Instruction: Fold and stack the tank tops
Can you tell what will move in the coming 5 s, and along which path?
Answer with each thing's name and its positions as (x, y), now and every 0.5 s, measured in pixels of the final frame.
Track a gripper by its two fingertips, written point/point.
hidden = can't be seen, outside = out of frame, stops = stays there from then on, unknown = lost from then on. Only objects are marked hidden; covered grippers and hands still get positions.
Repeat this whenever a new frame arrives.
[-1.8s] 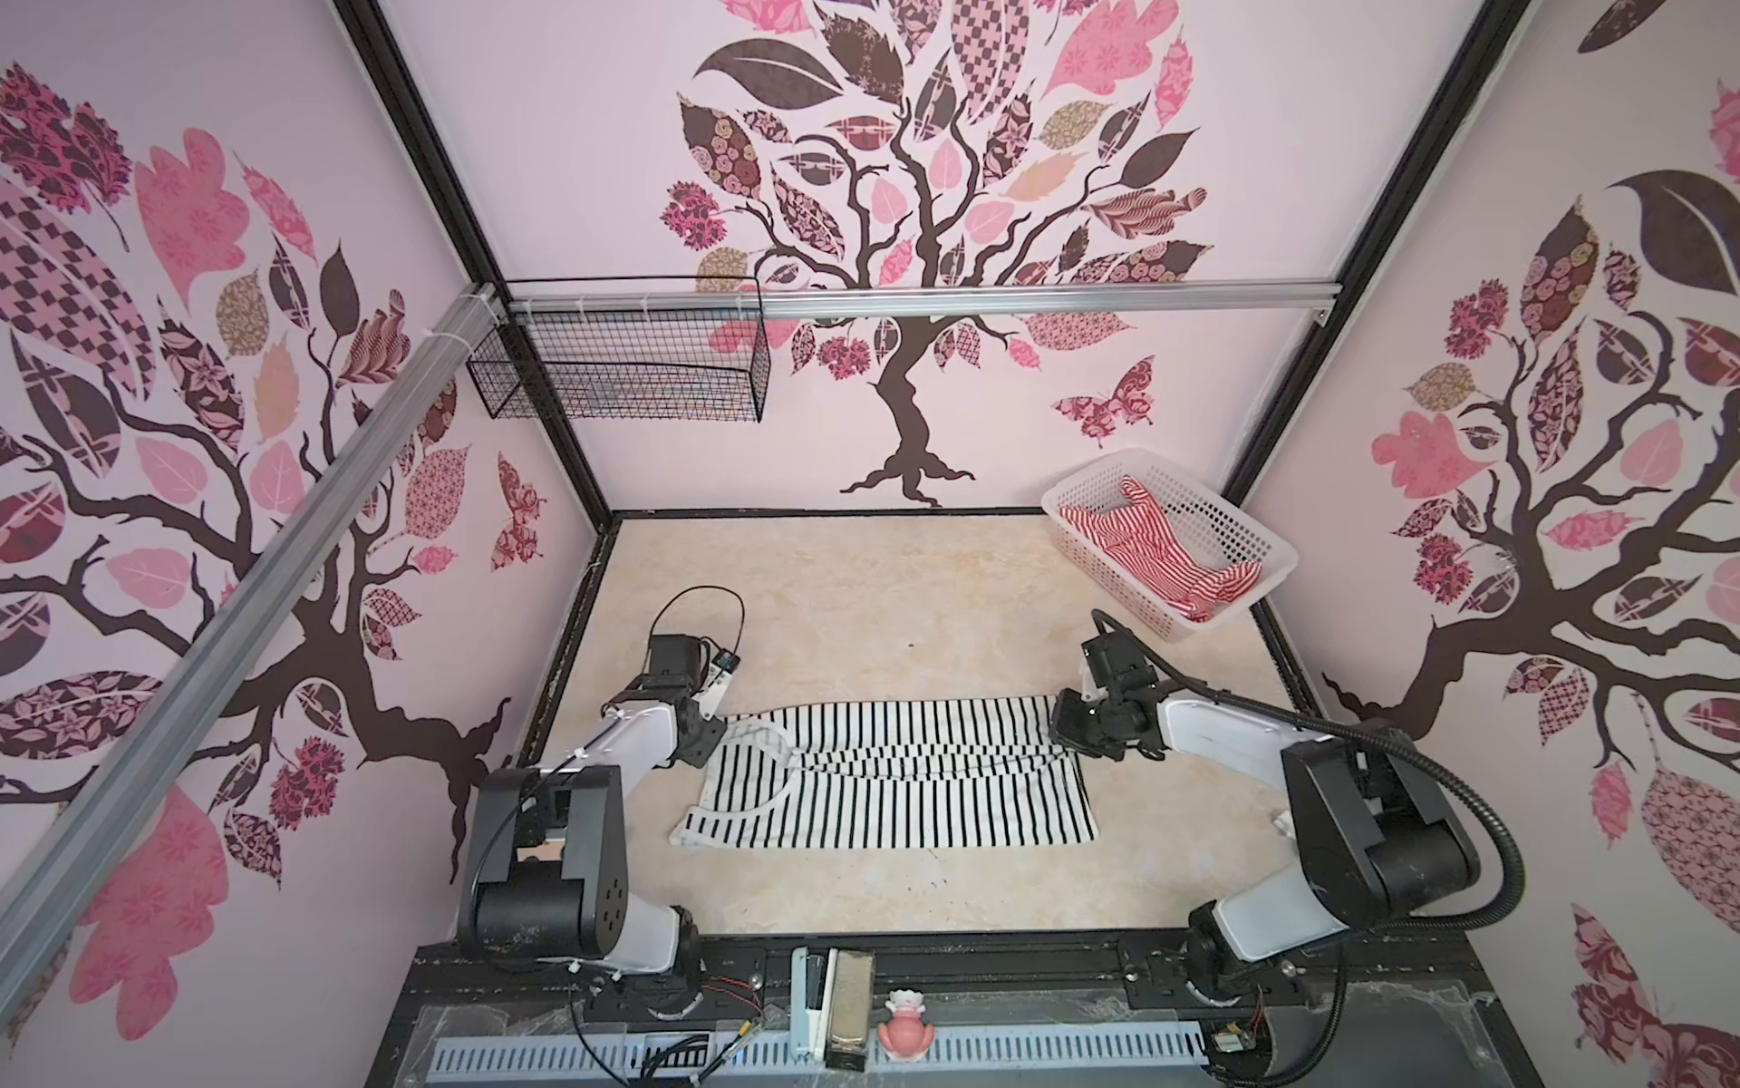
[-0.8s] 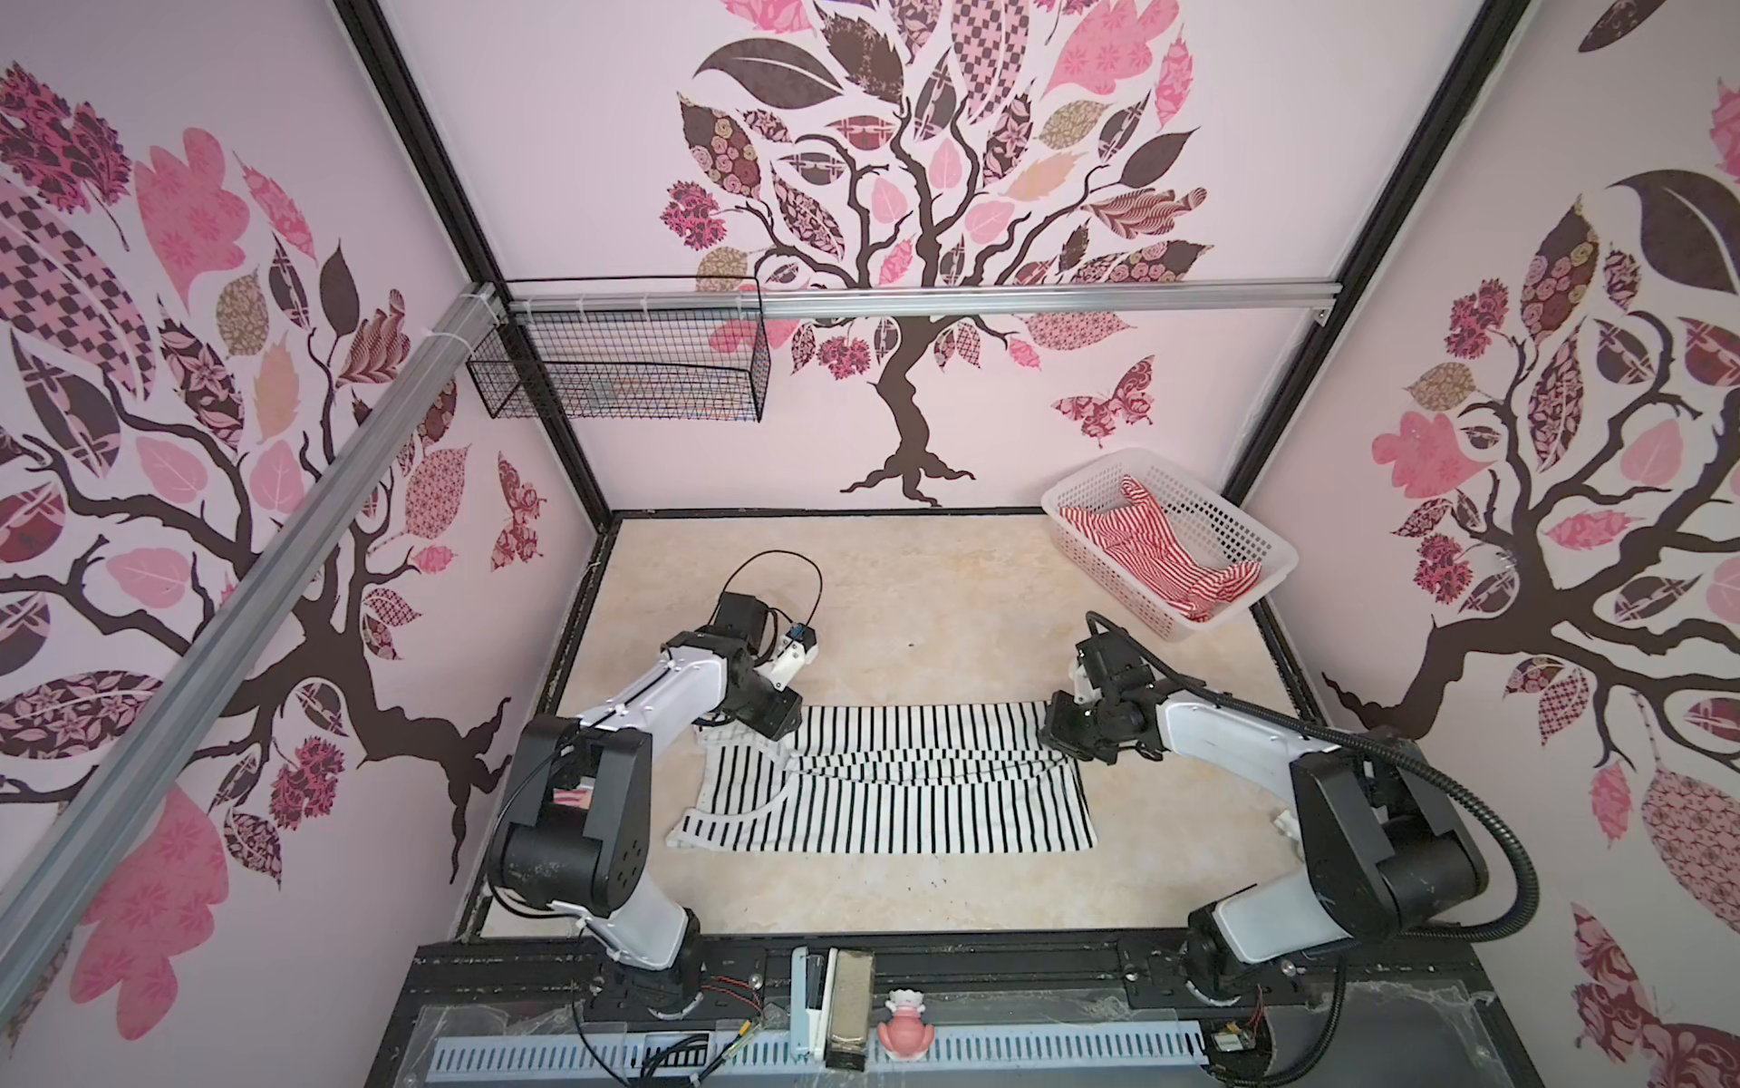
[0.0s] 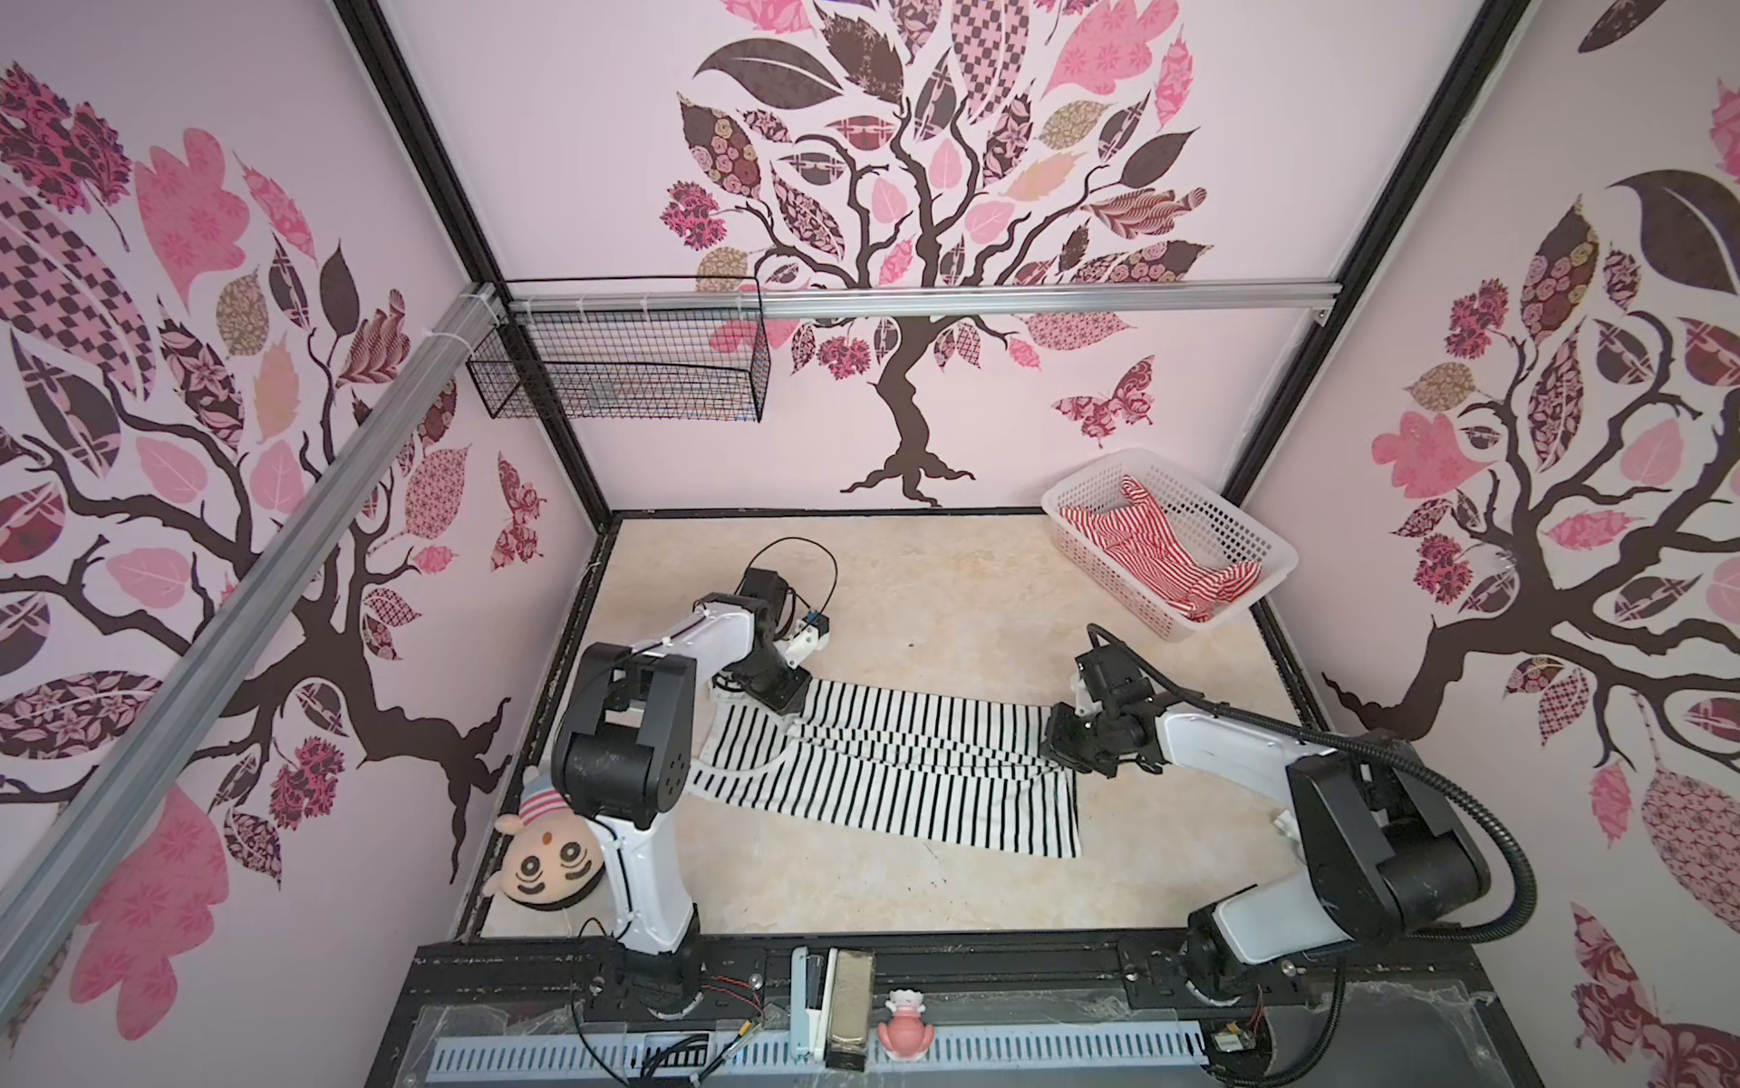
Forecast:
black-and-white striped tank top: (889, 767) (895, 740) (895, 740) (901, 732) (913, 713) stops
robot's left gripper: (784, 700)/(797, 709) (821, 606)/(835, 617) (809, 646)/(833, 662) (791, 711)/(813, 728) (829, 632)/(850, 648) (817, 652)/(841, 672) (835, 742)/(854, 771) (865, 785)/(875, 824) (869, 815)/(876, 855) (877, 843)/(877, 846) (912, 851)/(912, 854)
robot's right gripper: (1041, 751)/(1046, 754) (999, 790)/(1009, 793) (1004, 752)/(1027, 757) (1004, 756)/(1021, 760) (979, 785)/(1003, 792) (990, 802)/(1029, 814) (979, 813)/(993, 819) (991, 821)/(992, 821) (992, 819)/(992, 820) (997, 810)/(998, 810) (1023, 781)/(1023, 781)

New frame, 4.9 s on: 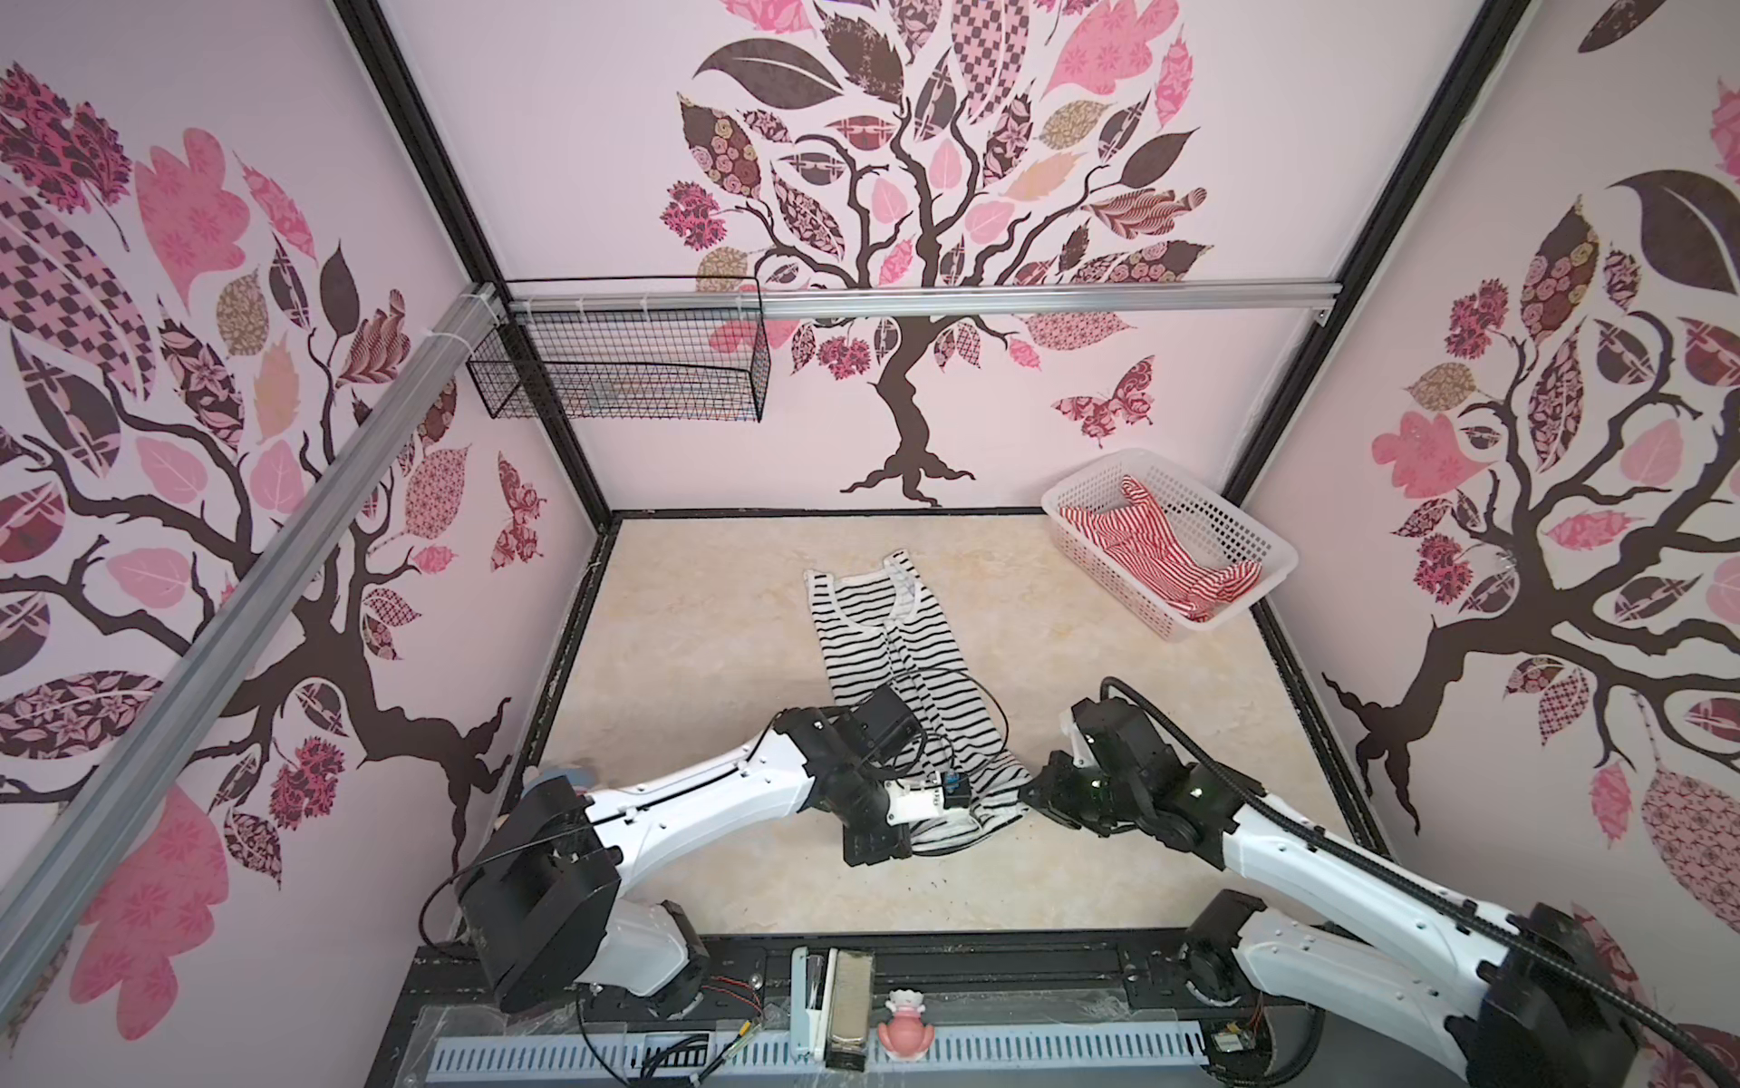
black-and-white striped tank top: (913, 704) (913, 690) (913, 675) (911, 667) (907, 665) (904, 661) stops
robot's left gripper: (905, 853)/(905, 856) (915, 763)/(916, 765) (874, 662)/(876, 664) (847, 662)/(849, 664) (819, 625)/(837, 639) (851, 672)/(863, 683) (832, 658)/(850, 674) (841, 692)/(864, 728) (849, 699)/(870, 737) (853, 710)/(869, 751) (859, 713)/(872, 745)
robot's right gripper: (1020, 795)/(1021, 795) (1010, 708)/(1011, 708) (970, 624)/(971, 624) (939, 617)/(942, 619) (932, 599)/(947, 609) (937, 639)/(941, 641) (949, 676)/(973, 691) (965, 706)/(996, 725) (966, 692)/(978, 706) stops

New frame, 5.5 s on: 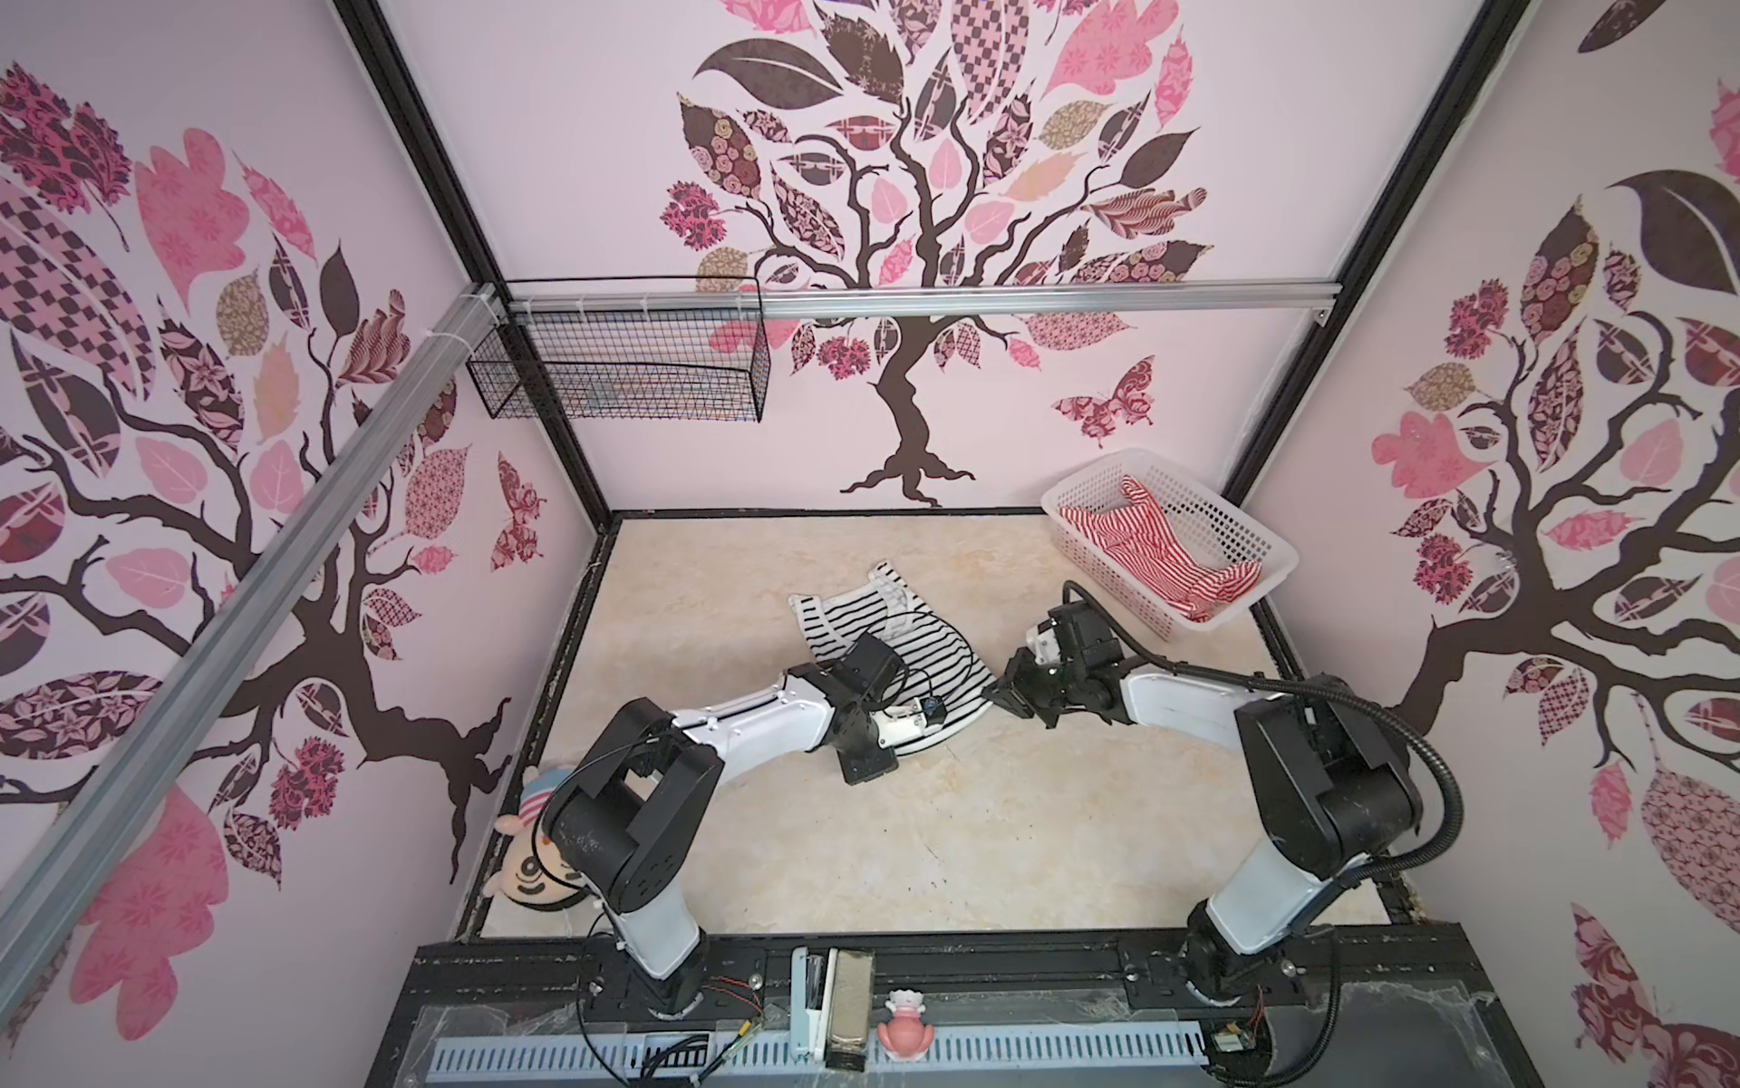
black-and-white striped tank top: (900, 664) (949, 726) (955, 766) (967, 754) (953, 758) (949, 759) (949, 759) (938, 751) (940, 755) (921, 743) (831, 703)
robot's left gripper: (881, 758)/(882, 760) (941, 814)/(942, 817) (976, 806)/(977, 808) (912, 789)/(913, 790) (880, 773)/(889, 783) (876, 749)/(887, 762) (879, 767)/(891, 781) (857, 717)/(873, 728) (912, 746)/(924, 762) (888, 757)/(900, 772) (779, 697)/(793, 709)
robot's right gripper: (983, 693)/(984, 694) (1021, 722)/(1022, 723) (1025, 673)/(1027, 675) (976, 647)/(980, 650) (946, 652)/(958, 660) (942, 681)/(946, 683) (924, 670)/(933, 675) (941, 678)/(957, 687) (963, 720)/(976, 726) (974, 744)/(994, 754) (966, 706)/(989, 716)

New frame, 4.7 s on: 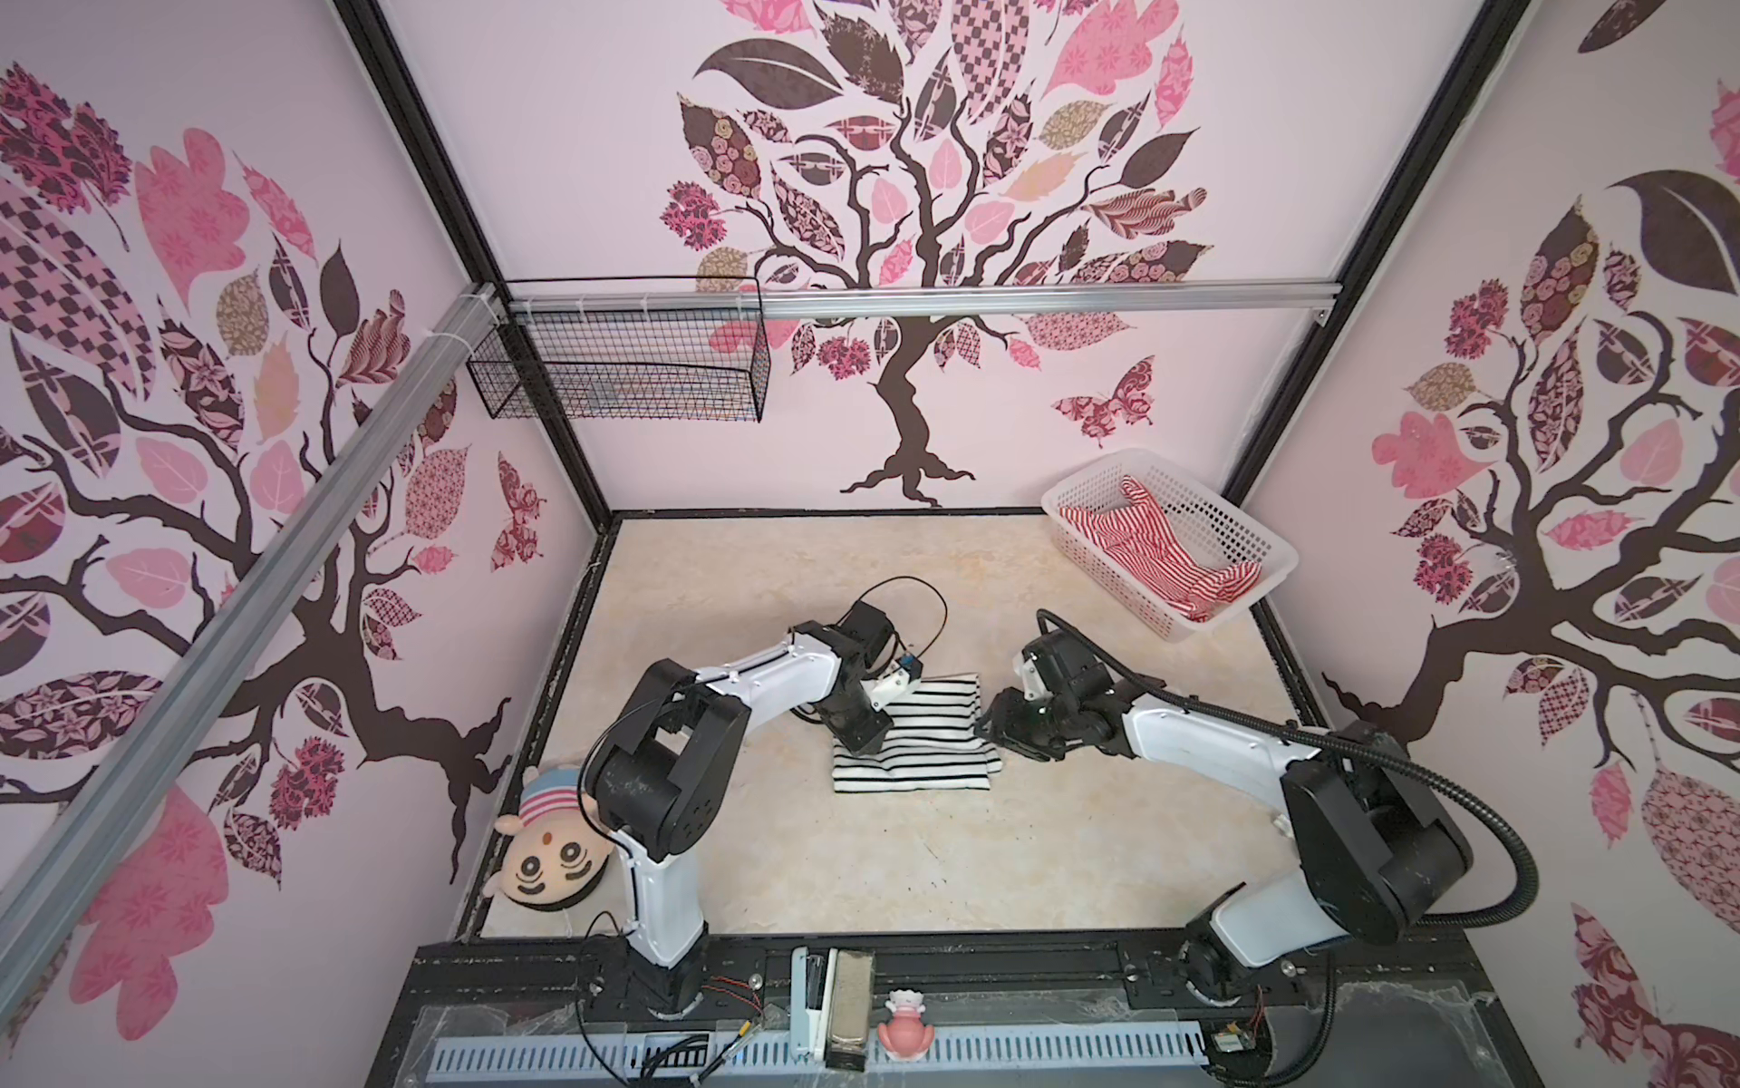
black-and-white striped tank top: (911, 737) (791, 685) (781, 683) (780, 683) (781, 684) (761, 684) (695, 679) (660, 674) stops
robot's left gripper: (862, 737)/(875, 751) (725, 672)/(740, 683) (792, 636)/(807, 648) (814, 663)/(829, 671) (823, 663)/(839, 671) (833, 691)/(847, 701) (738, 679)/(753, 687) (713, 680)/(729, 688) (756, 657)/(772, 665) (774, 696)/(790, 703) (774, 699)/(791, 705)
robot's right gripper: (974, 731)/(997, 741) (957, 693)/(984, 705) (953, 574)/(988, 596) (957, 588)/(999, 606) (987, 595)/(1031, 615) (1006, 575)/(1048, 599) (1079, 536)/(1113, 570) (1137, 522)/(1173, 557) (1155, 532)/(1202, 560) (1154, 562)/(1193, 584) (1159, 550)/(1161, 551)

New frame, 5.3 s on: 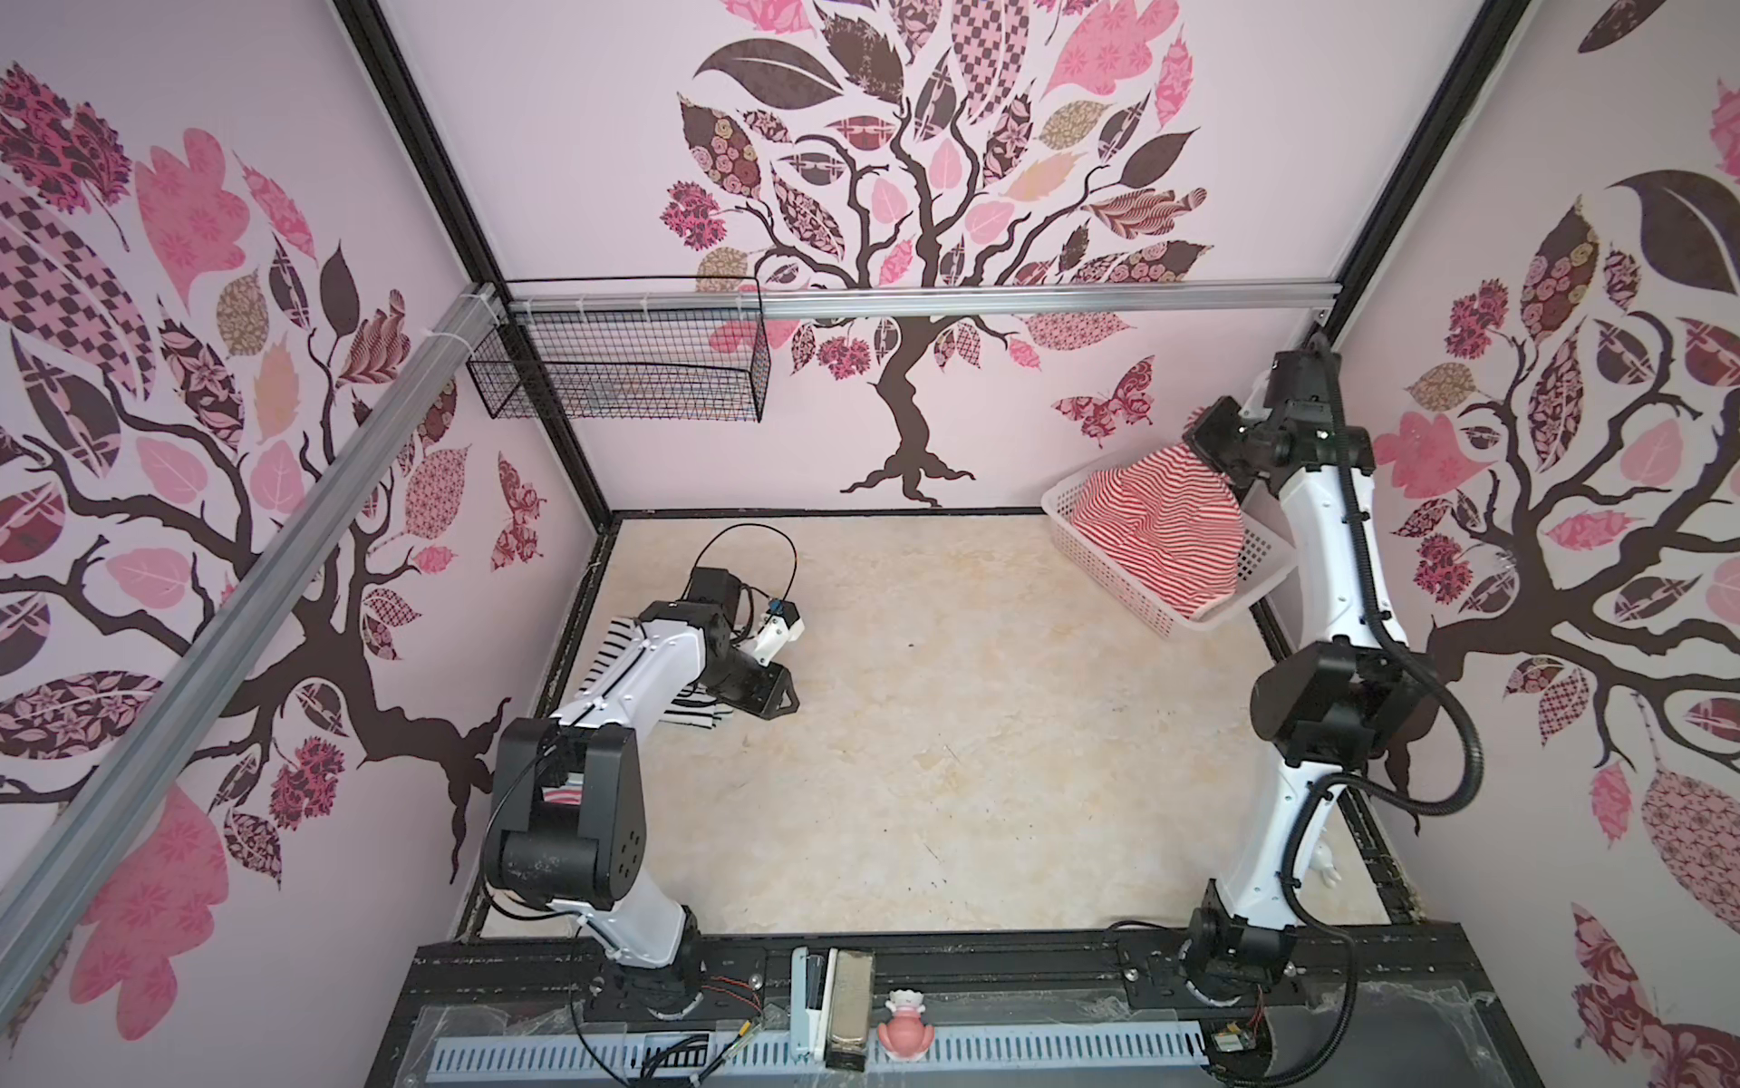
red-and-white striped tank top: (1164, 525) (1076, 486) (967, 567) (969, 698) (978, 717) (982, 721) (976, 714) (968, 702) (973, 699) (979, 696) (981, 676)
robot's left gripper: (780, 702)/(796, 708) (784, 698)/(800, 703) (784, 697)/(801, 702) (845, 708)/(860, 717) (860, 693)/(877, 706) (860, 683)/(887, 709) (874, 699)/(875, 700) (902, 600)/(904, 601) (866, 587)/(892, 611) (864, 663)/(889, 689) (863, 660)/(886, 687)
robot's right gripper: (1185, 437)/(1186, 438) (1069, 360)/(1070, 361) (1026, 427)/(1027, 429) (1037, 655)/(1041, 657) (1060, 699)/(1078, 708) (1058, 703)/(1077, 712) (1060, 703)/(1078, 712) (1068, 740)/(1086, 749) (1071, 749)/(1102, 765) (1083, 770)/(1113, 785) (1065, 764)/(1083, 772)

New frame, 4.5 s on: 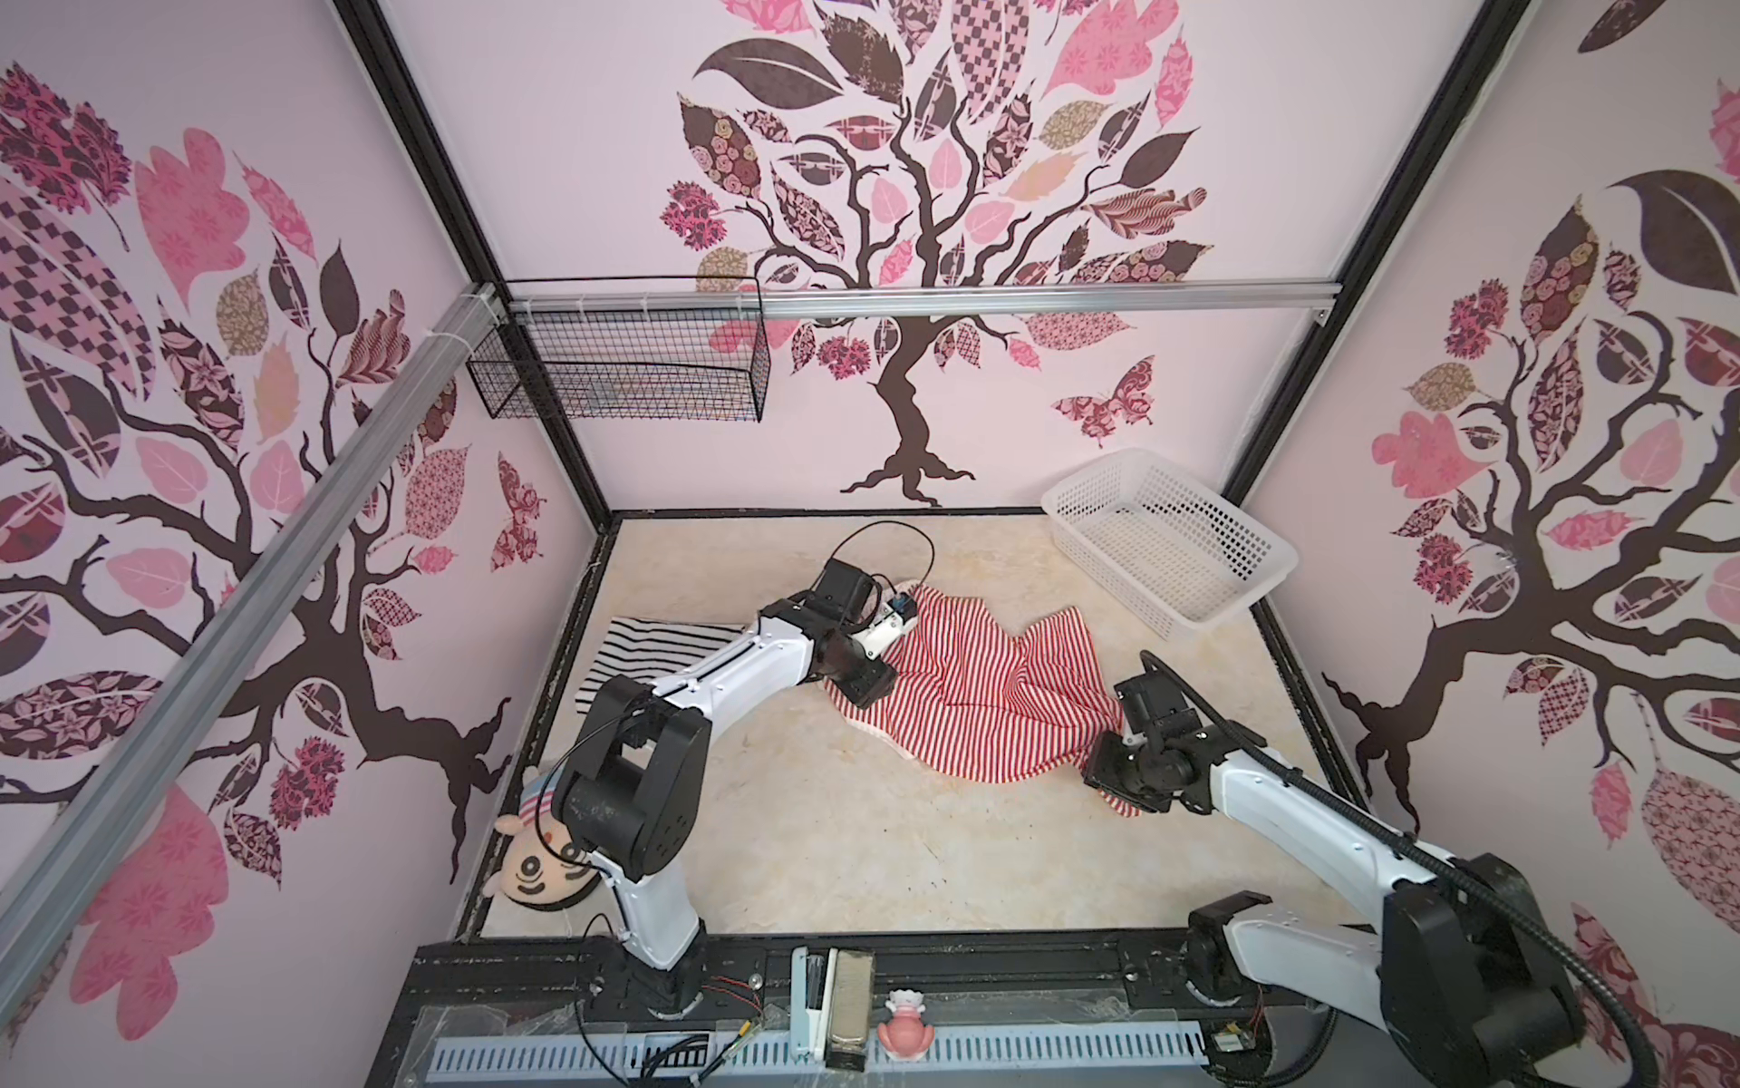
red-and-white striped tank top: (979, 696) (981, 676) (964, 663) (960, 665) (960, 666) (938, 636) (916, 626) stops
robot's left gripper: (864, 663)/(889, 689) (863, 660)/(886, 687) (817, 534)/(847, 554) (882, 635)/(909, 663) (930, 732)/(948, 766) (834, 672)/(856, 699) (795, 656)/(825, 678) (765, 705)/(798, 721) (756, 711)/(790, 727) stops
robot's right gripper: (1083, 770)/(1113, 785) (1065, 764)/(1083, 772) (900, 823)/(921, 824) (993, 703)/(1023, 717) (1067, 731)/(1100, 747) (1087, 722)/(1120, 740) (1061, 712)/(1087, 731) (1049, 671)/(1064, 685) (1035, 674)/(1045, 682) (1019, 695)/(1032, 705) (1014, 715)/(1028, 726)

